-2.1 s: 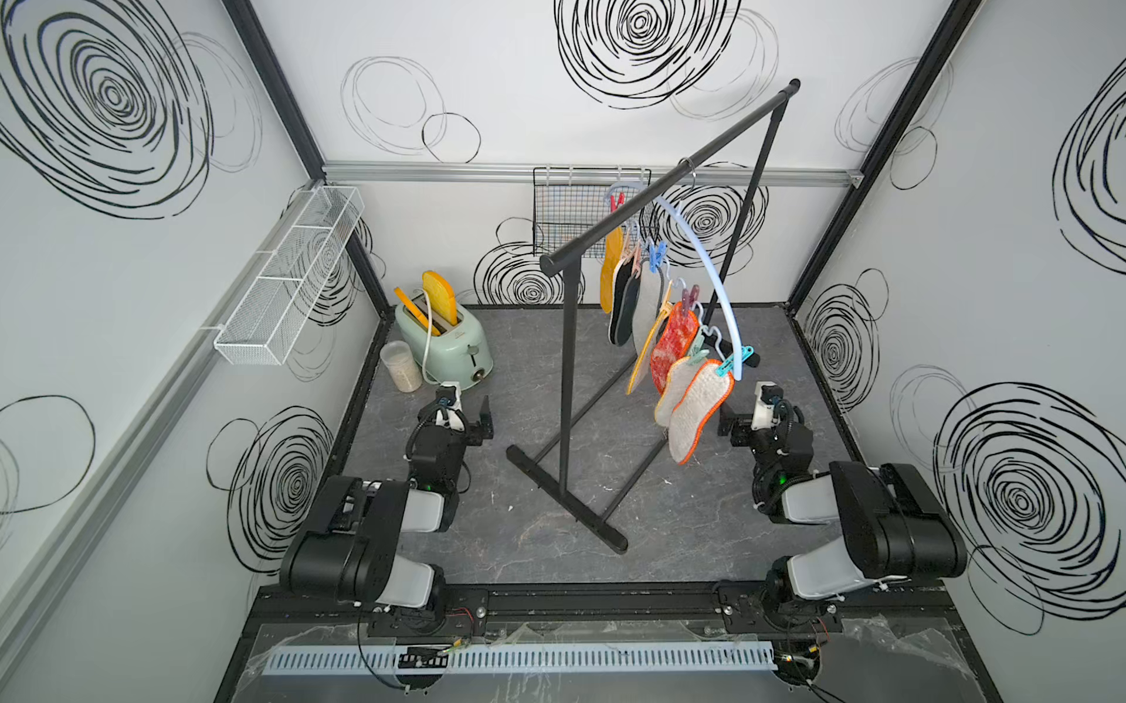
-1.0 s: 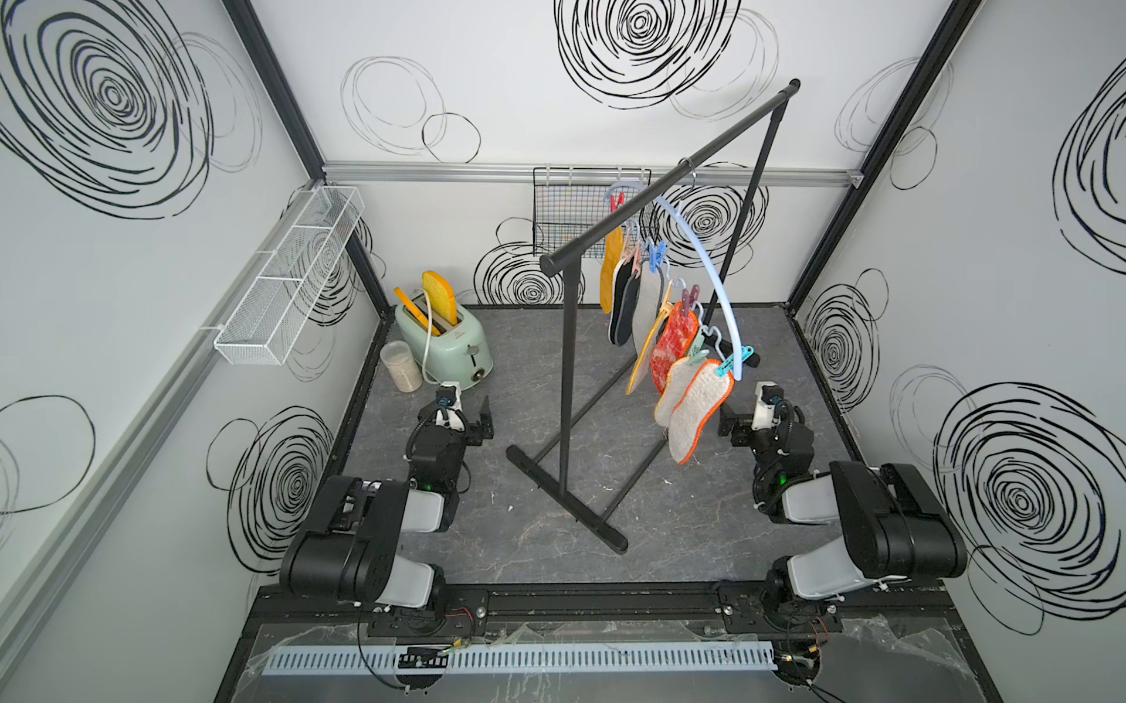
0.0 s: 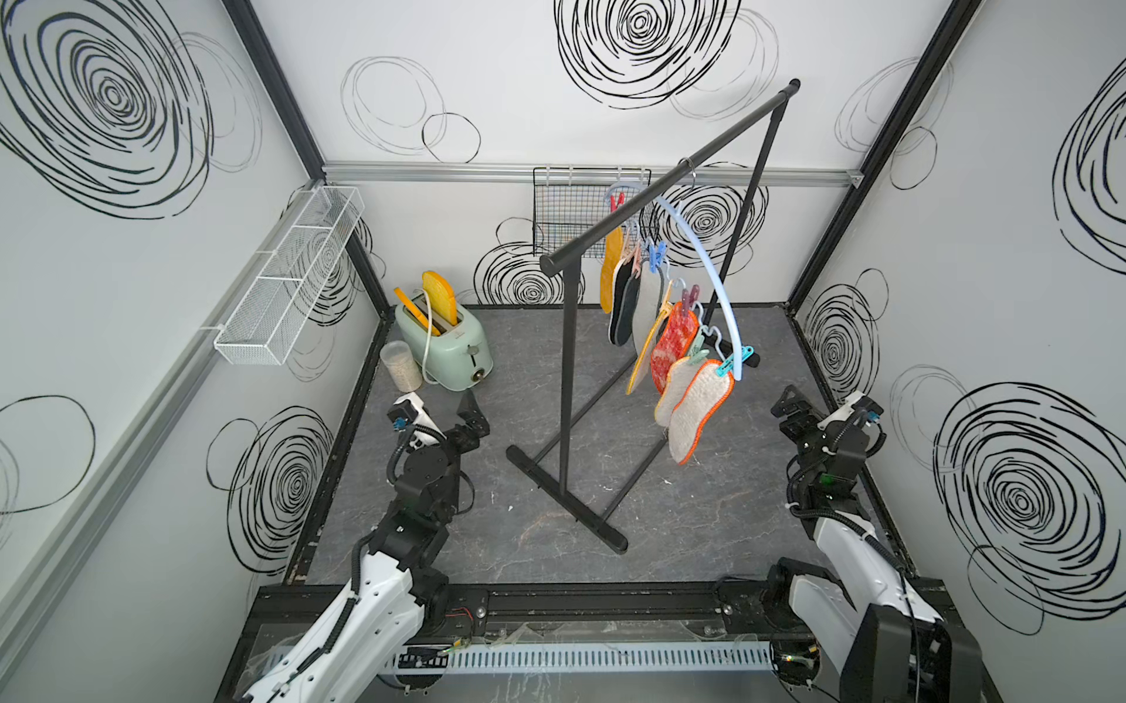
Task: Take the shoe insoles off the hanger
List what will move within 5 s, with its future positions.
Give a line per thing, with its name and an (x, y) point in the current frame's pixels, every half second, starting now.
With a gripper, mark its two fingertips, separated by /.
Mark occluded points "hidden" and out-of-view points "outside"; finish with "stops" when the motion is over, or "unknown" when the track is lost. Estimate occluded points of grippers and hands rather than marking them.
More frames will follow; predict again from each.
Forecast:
black garment rack: (647, 318) (647, 318) (647, 318) (647, 318) (647, 318) (630, 306) (600, 293) (591, 292) stops
light blue clip hanger: (688, 267) (688, 267) (688, 267) (688, 267) (688, 267) (666, 257) (616, 242) (603, 240) stops
red insole with orange-edged white side: (700, 411) (700, 411) (700, 411) (700, 411) (700, 411) (680, 400) (628, 381) (625, 376) (643, 370) stops
off-white insole: (677, 390) (677, 390) (677, 390) (677, 390) (677, 390) (660, 380) (609, 362) (609, 362) (620, 356) stops
robot's left gripper: (425, 409)/(467, 391) (455, 414)/(493, 414) (498, 429)/(522, 451) (550, 423)/(575, 453) (550, 405)/(578, 421) (520, 375)/(538, 379) (472, 353)/(489, 350) (452, 352)/(473, 346) stops
robot's right gripper: (789, 387)/(820, 416) (768, 391)/(799, 415) (765, 392)/(796, 415) (765, 392)/(796, 416) (764, 393)/(794, 417) (762, 395)/(792, 419) (751, 394)/(783, 415) (717, 369)/(752, 379) (721, 343)/(755, 350) (713, 273)/(744, 271) (707, 253)/(727, 248)

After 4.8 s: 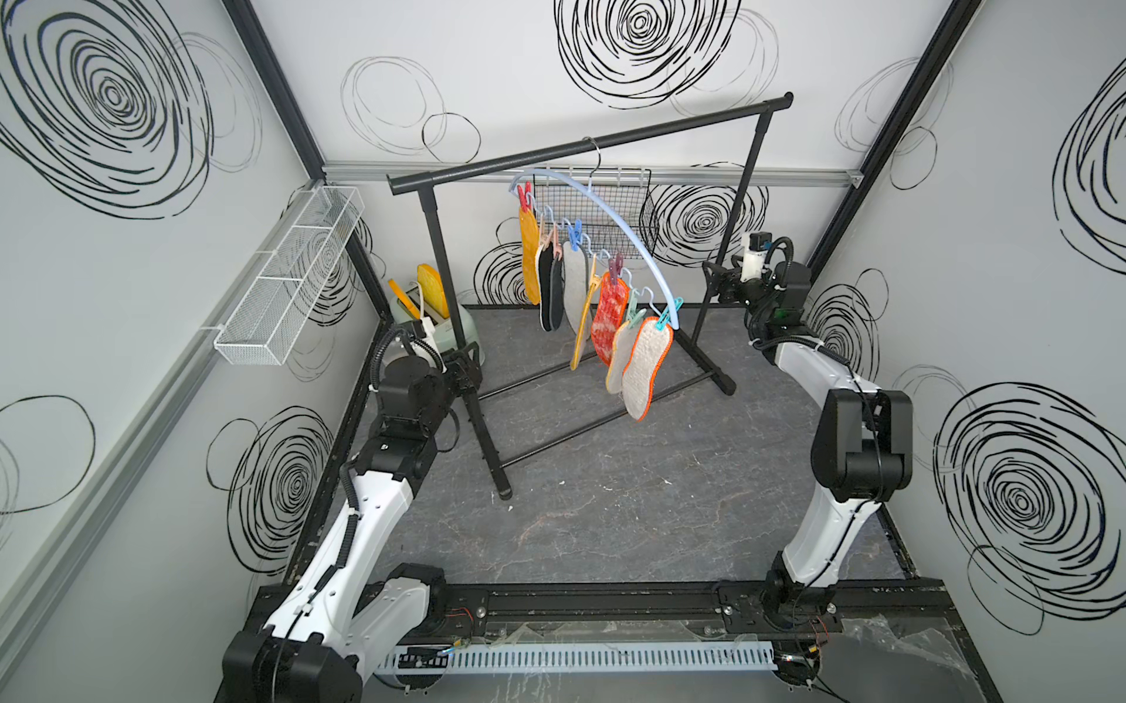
black garment rack: (591, 292) (591, 292) (591, 292) (591, 292) (602, 297) (651, 306) stops
light blue clip hanger: (611, 234) (608, 235) (607, 236) (612, 234) (614, 239) (655, 251) (658, 251) (659, 253) stops
red insole with orange-edged white side: (647, 366) (643, 368) (644, 367) (647, 366) (647, 374) (686, 394) (691, 388) (685, 395) (678, 399) (653, 397) (662, 399)
off-white insole: (625, 357) (619, 357) (619, 360) (625, 353) (626, 360) (660, 383) (670, 369) (665, 378) (659, 381) (630, 381) (653, 380)
robot's left gripper: (453, 351)/(474, 345) (452, 351)/(474, 345) (452, 351)/(474, 345) (453, 351)/(474, 345) (454, 351)/(475, 345) (466, 346)/(486, 340) (453, 345)/(484, 334) (421, 348)/(460, 337) (496, 391)/(526, 398) (584, 396)/(609, 420) (606, 384)/(632, 409)
robot's right gripper: (705, 263)/(733, 257) (714, 260)/(726, 257) (714, 261)/(744, 254) (713, 249)/(724, 246) (730, 263)/(737, 262) (780, 301)/(788, 301) (772, 300)/(815, 307) (787, 311)/(831, 321) (761, 340)/(792, 339) (742, 342)/(756, 339) (700, 338)/(709, 338)

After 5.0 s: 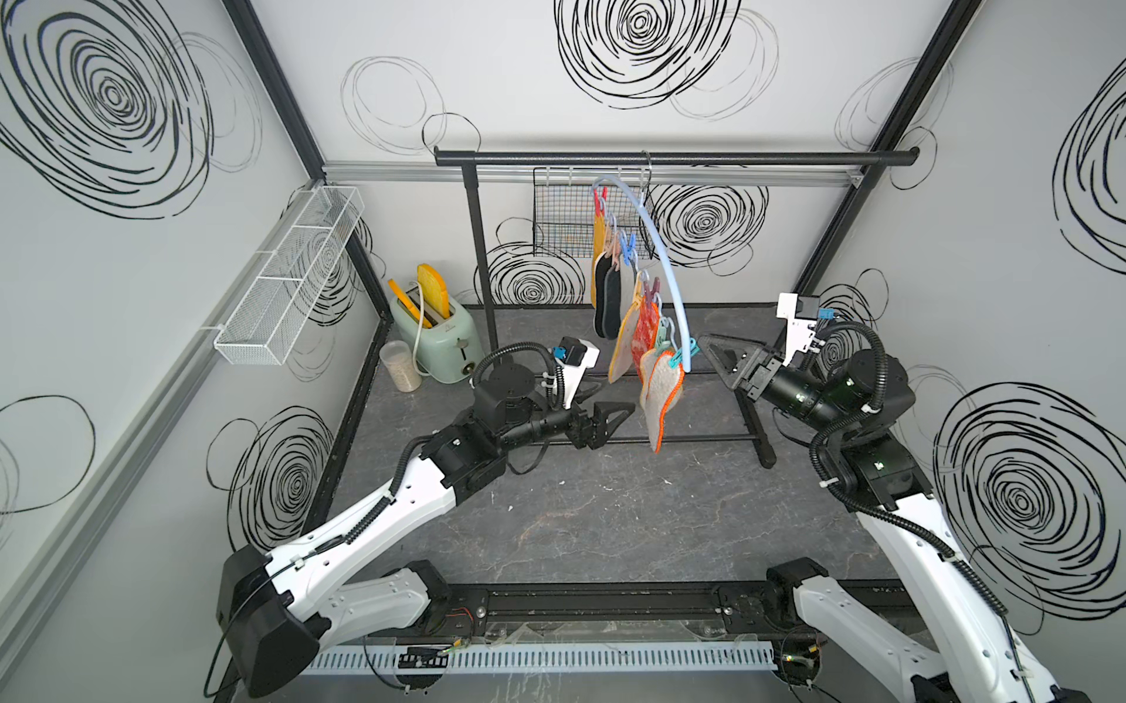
red insole with orange-edged white side: (663, 399) (635, 404) (635, 401) (635, 402) (636, 401) (633, 398) (633, 391) stops
off-white insole: (655, 380) (626, 385) (645, 383) (621, 385) (622, 384) (631, 385) (626, 381) (631, 376) stops
robot's left gripper: (607, 382)/(633, 407) (622, 349)/(649, 373) (623, 328)/(649, 351) (630, 326)/(654, 346) (632, 322)/(657, 342) (633, 323)/(658, 343) (634, 324)/(659, 344) (618, 339)/(648, 364) (602, 399)/(639, 429) (615, 382)/(641, 397) (618, 378)/(621, 379)
robot's right gripper: (699, 338)/(708, 337) (691, 332)/(700, 330) (672, 337)/(684, 336) (676, 336)/(688, 333) (664, 341)/(677, 339) (662, 338)/(675, 337) (664, 336)/(677, 337) (665, 334)/(679, 336) stops

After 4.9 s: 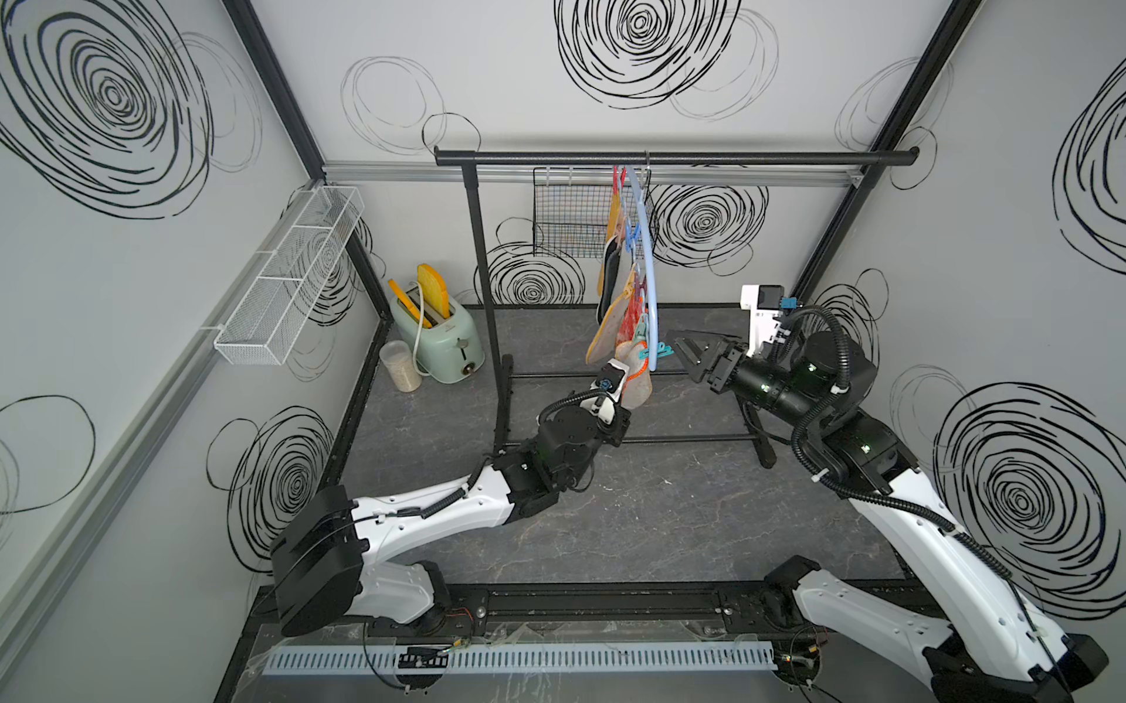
red insole with orange-edged white side: (630, 388) (635, 387) (635, 387) (638, 387) (639, 387) (639, 387) (639, 385) (622, 387) (604, 397) (591, 412) (568, 446)
robot's left gripper: (617, 378)/(620, 380) (618, 376)/(621, 378) (619, 373)/(622, 375) (620, 372)/(623, 374) (620, 374)/(623, 375) (621, 375)/(624, 376) (621, 375)/(624, 376) (619, 376)/(622, 378) (587, 397)/(589, 399) (579, 421)/(581, 423) (563, 441)/(566, 442)
robot's right gripper: (667, 334)/(682, 335) (674, 327)/(689, 330) (661, 334)/(676, 341) (672, 328)/(686, 336) (669, 336)/(681, 343) (668, 339)/(678, 344) (670, 340)/(674, 342) (671, 339)/(675, 341) (671, 336)/(678, 340) (672, 335)/(687, 342) (703, 327)/(722, 333)

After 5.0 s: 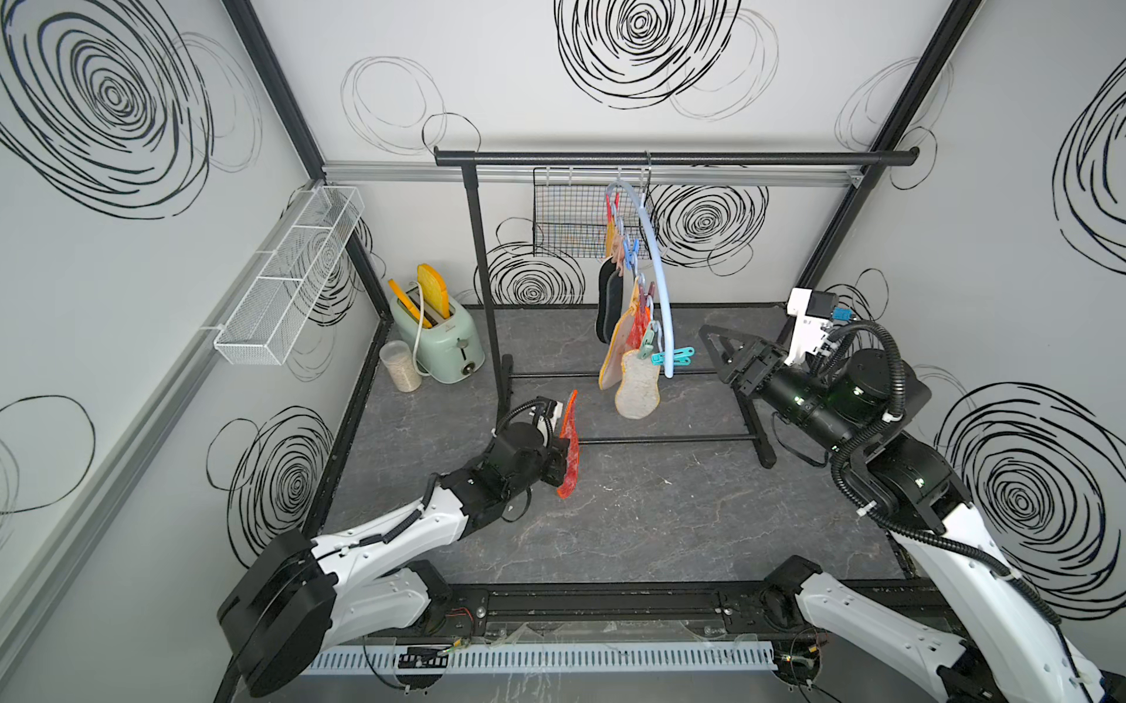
red insole with orange-edged white side: (568, 445) (562, 466) (556, 487) (551, 504) stops
off-white insole: (637, 383) (635, 384) (633, 386) (632, 387) (635, 388) (633, 388) (633, 387) (623, 388) (616, 408) (610, 403) (610, 399)
robot's left gripper: (565, 441)/(567, 441) (549, 468)/(551, 468) (540, 496)/(559, 495) (533, 434)/(561, 436) (580, 387)/(601, 407) (602, 374)/(622, 403) (606, 365)/(622, 394) (610, 367)/(624, 397) (613, 372)/(626, 398) stops
robot's right gripper: (701, 328)/(719, 334) (732, 328)/(758, 331) (718, 342)/(747, 343) (700, 330)/(725, 330) (677, 328)/(696, 317) (666, 369)/(688, 336) (652, 366)/(659, 329) (630, 374)/(632, 339) (616, 366)/(616, 342) (608, 369)/(609, 345) (608, 363)/(611, 333)

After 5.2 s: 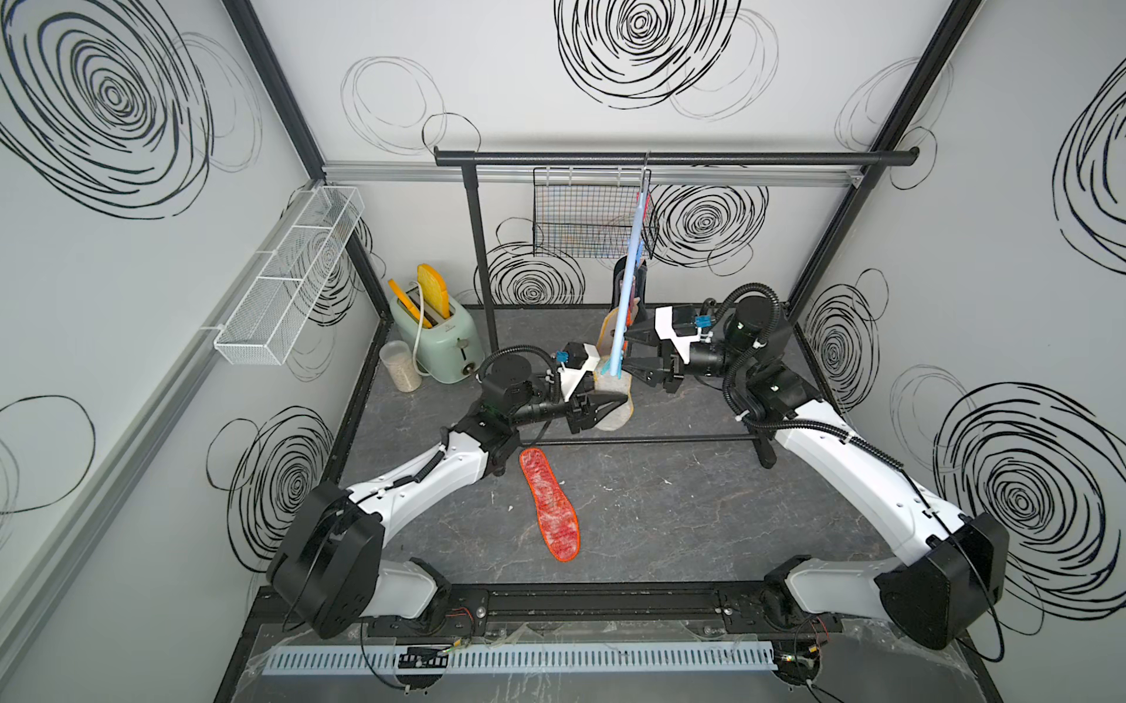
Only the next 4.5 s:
off-white insole: (612, 397) (612, 395) (613, 403) (610, 421) (602, 446) (595, 471) (602, 490) (589, 476) (572, 459) (585, 478)
robot's left gripper: (618, 378)/(627, 399) (620, 381)/(628, 399) (624, 393)/(625, 395) (626, 396)/(627, 398) (614, 417)/(615, 419) (602, 460)/(603, 460) (604, 481)/(611, 482) (585, 465)/(605, 468) (571, 448)/(595, 453) (581, 464)/(602, 467)

